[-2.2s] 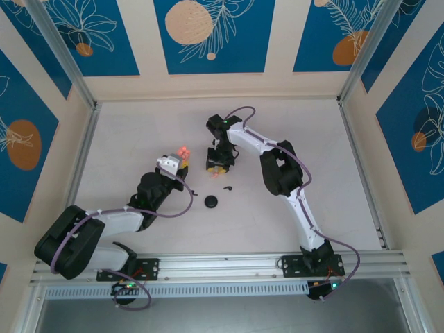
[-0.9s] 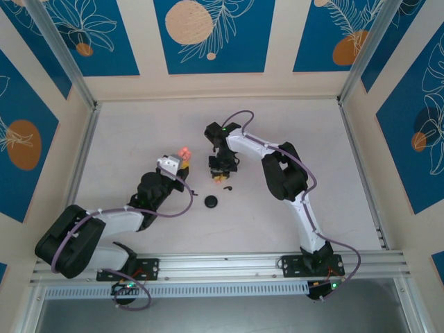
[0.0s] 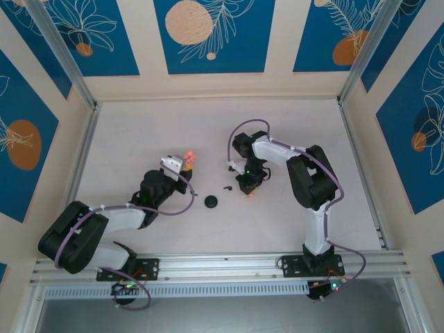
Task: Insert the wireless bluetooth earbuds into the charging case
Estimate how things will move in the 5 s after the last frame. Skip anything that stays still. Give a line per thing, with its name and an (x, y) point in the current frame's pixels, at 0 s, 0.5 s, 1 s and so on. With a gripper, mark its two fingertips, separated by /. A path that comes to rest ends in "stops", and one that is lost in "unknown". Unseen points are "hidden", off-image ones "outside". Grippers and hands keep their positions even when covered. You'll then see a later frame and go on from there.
pink charging case: (189, 157) (189, 157) (189, 156) (189, 156) (191, 159) (192, 162) (196, 164) (208, 164) (218, 164) stops
pink earbud: (250, 196) (249, 196) (249, 197) (248, 198) (248, 197) (248, 197) (248, 196) hidden hidden (250, 195) (264, 219)
robot's left gripper: (187, 164)/(190, 166) (187, 164)/(190, 165) (187, 163)/(190, 165) (187, 162)/(190, 164) (186, 162)/(189, 164) (186, 163)/(189, 164) (193, 170)/(196, 171) (211, 171)/(213, 173) (216, 169)/(217, 171) stops
robot's right gripper: (248, 193)/(250, 192) (243, 191)/(249, 187) (241, 184)/(249, 186) (245, 198)/(254, 201) (247, 195)/(253, 198) (247, 196)/(251, 198) (248, 191)/(251, 192) (236, 167)/(239, 167) (229, 156)/(231, 155) (225, 157)/(227, 155) (243, 164)/(248, 163)

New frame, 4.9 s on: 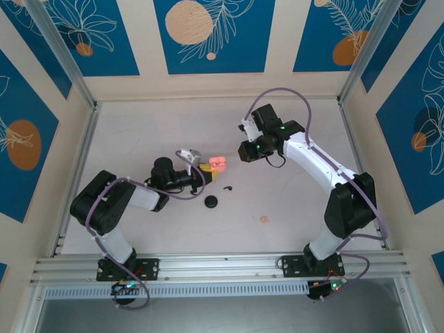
pink earbud: (264, 219) (264, 219) (264, 219) (264, 219) hidden hidden hidden hidden hidden (224, 155) (226, 154)
robot's left gripper: (215, 169)/(217, 171) (210, 170)/(212, 172) (206, 169)/(208, 171) (206, 171)/(208, 173) (206, 171)/(208, 173) (208, 170)/(210, 172) (215, 171)/(217, 174) (216, 167)/(218, 170) stops
robot's right gripper: (241, 156)/(244, 155) (254, 206)/(263, 204) (258, 218)/(268, 216) (261, 221)/(268, 219) (264, 219)/(269, 219) (257, 198)/(260, 200) (237, 160)/(239, 162) (225, 158)/(227, 160) (224, 156)/(225, 158) (224, 156)/(226, 158) (224, 159)/(229, 162)

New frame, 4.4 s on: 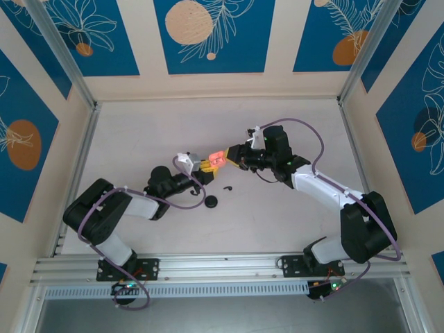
pink earbud: (223, 155) (225, 154) (227, 154) (231, 155) (233, 157) (233, 156) (232, 156) (232, 155) (232, 155) (231, 155) (229, 155)
robot's right gripper: (224, 156)/(226, 158) (224, 158)/(228, 162) (227, 155)/(234, 159) (243, 148)/(250, 146) (243, 161)/(245, 153) (237, 160)/(238, 155) (236, 159)/(236, 157) (236, 160)/(237, 155) (237, 161)/(238, 155) (235, 160)/(235, 157) (232, 159)/(232, 158)

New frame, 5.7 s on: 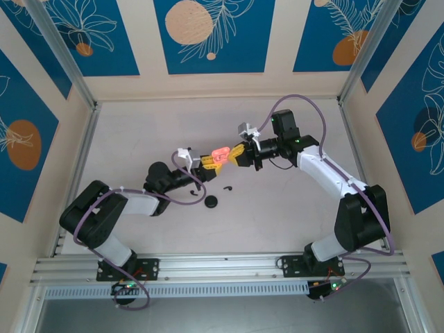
pink charging case: (221, 155) (221, 155) (223, 158) (223, 159) (223, 158) (216, 156) (195, 158) (187, 165) (180, 173) stops
robot's left gripper: (220, 161)/(222, 164) (220, 161)/(222, 164) (221, 163)/(223, 167) (223, 165)/(224, 168) (222, 163)/(223, 167) (216, 155)/(218, 157) (191, 165)/(193, 164) (179, 175)/(181, 173) (171, 184)/(178, 177) (163, 183)/(171, 176) (159, 184)/(168, 177)
robot's right gripper: (228, 159)/(228, 158) (225, 160)/(225, 157) (235, 155)/(235, 149) (232, 161)/(230, 148) (230, 164)/(228, 154) (236, 165)/(236, 157) (223, 180)/(233, 181) (206, 193)/(222, 195) (205, 199)/(220, 200) (204, 202)/(217, 202) (206, 204)/(218, 201)

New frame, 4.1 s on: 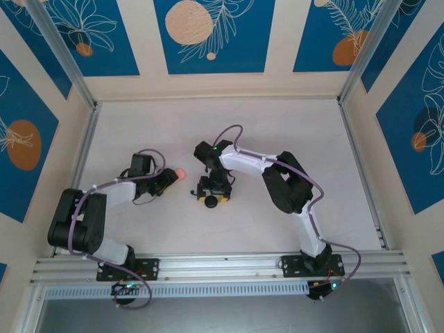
round black charging case: (211, 201) hidden hidden hidden (205, 176) (196, 175) (198, 175) (205, 170) stops
robot's left gripper: (169, 185)/(176, 178) (162, 183)/(170, 177) (160, 184)/(168, 178) (176, 178)/(183, 173) (190, 174)/(195, 171) (199, 177)/(203, 176) (202, 177)/(203, 177) (204, 169)/(204, 171) stops
robot's right gripper: (204, 201)/(219, 201) (205, 202)/(218, 202) (207, 203)/(218, 201) (212, 189)/(220, 182) (205, 180)/(209, 170) (200, 182)/(202, 171) (203, 183)/(207, 167) (215, 174)/(216, 162) (212, 169)/(210, 161) (207, 169)/(206, 166) (206, 165)/(206, 163)

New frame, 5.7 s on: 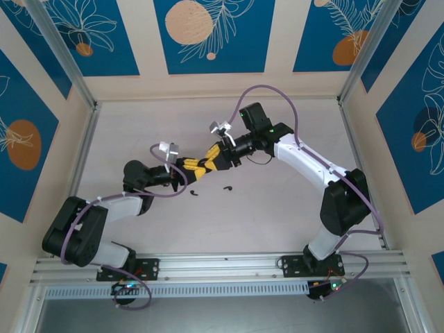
robot's right gripper: (206, 166)/(205, 161) (210, 154)/(211, 149) (217, 144)/(220, 141) (205, 170)/(205, 159) (205, 168)/(205, 159) (207, 155)/(210, 147) (207, 163)/(206, 154) (202, 168)/(201, 162) (202, 167)/(202, 165) stops

